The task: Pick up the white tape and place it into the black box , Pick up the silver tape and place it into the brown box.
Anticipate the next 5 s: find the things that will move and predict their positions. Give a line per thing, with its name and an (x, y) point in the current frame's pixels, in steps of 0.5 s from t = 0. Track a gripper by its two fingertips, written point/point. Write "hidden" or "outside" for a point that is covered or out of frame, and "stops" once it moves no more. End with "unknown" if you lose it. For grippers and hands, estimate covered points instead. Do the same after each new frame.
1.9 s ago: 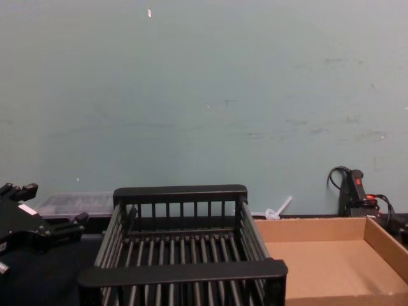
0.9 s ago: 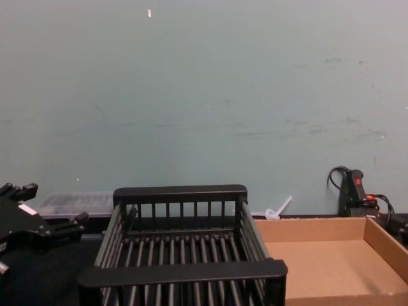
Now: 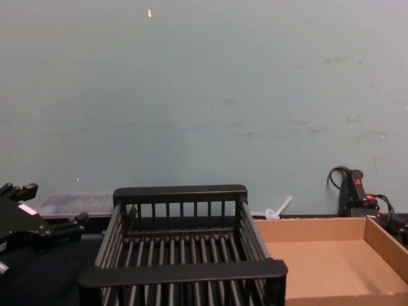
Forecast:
robot's right gripper: (396, 216)/outside (392, 219)/outside (390, 224)/outside (385, 253)/outside outside outside outside outside outside outside outside

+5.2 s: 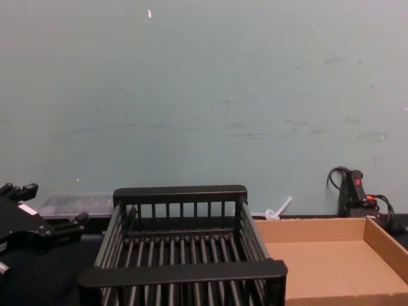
silver tape roll: hidden hidden hidden hidden (365, 223) (347, 211) (333, 224) (327, 236) (327, 245) (326, 255) (326, 255)
robot's right gripper: outside outside outside (394, 237)/(400, 233) (374, 194)/(380, 190) (355, 185)/(360, 182) (341, 204)/(346, 202) (331, 212)/(336, 210) (326, 213)/(340, 207) (318, 216)/(348, 203) (315, 217)/(351, 202)

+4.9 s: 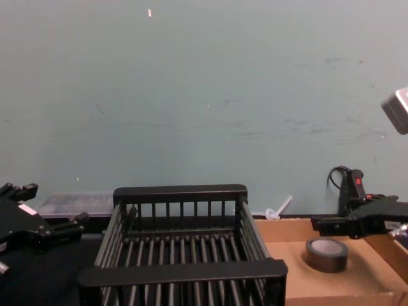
robot's right gripper: (315, 217)/(351, 202) (316, 215)/(353, 200) (328, 211)/(365, 195) (344, 239)/(384, 219) (341, 298)/(380, 269) outside/(329, 297) outside/(282, 304) outside outside outside outside

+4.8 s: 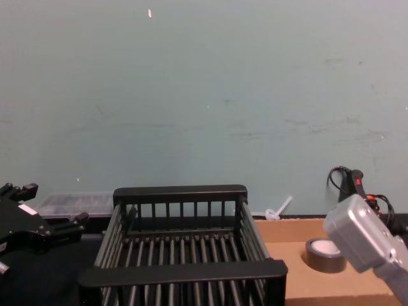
white tape roll: hidden hidden hidden hidden hidden hidden hidden (229, 282) (229, 256) (225, 222) (213, 209)
robot's right gripper: outside outside outside outside outside outside outside (234, 258)/(238, 253) (240, 210)/(243, 206) (238, 188)/(242, 185) (224, 180)/(228, 178)

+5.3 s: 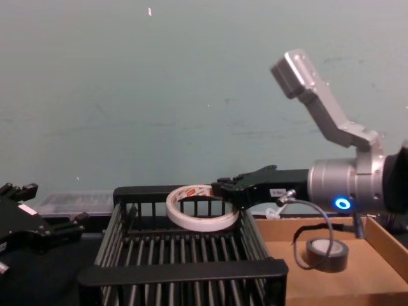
white tape roll: (203, 208) (199, 222) (203, 264) (205, 268) stops
robot's right gripper: (215, 184)/(219, 182) (212, 197)/(216, 195) (207, 198)/(217, 192) (198, 202)/(224, 188) (195, 204)/(228, 186) (207, 192)/(240, 175) (254, 174)/(289, 158) (303, 185)/(341, 168) (337, 209)/(379, 193) (342, 225)/(384, 208) (342, 225)/(384, 208)

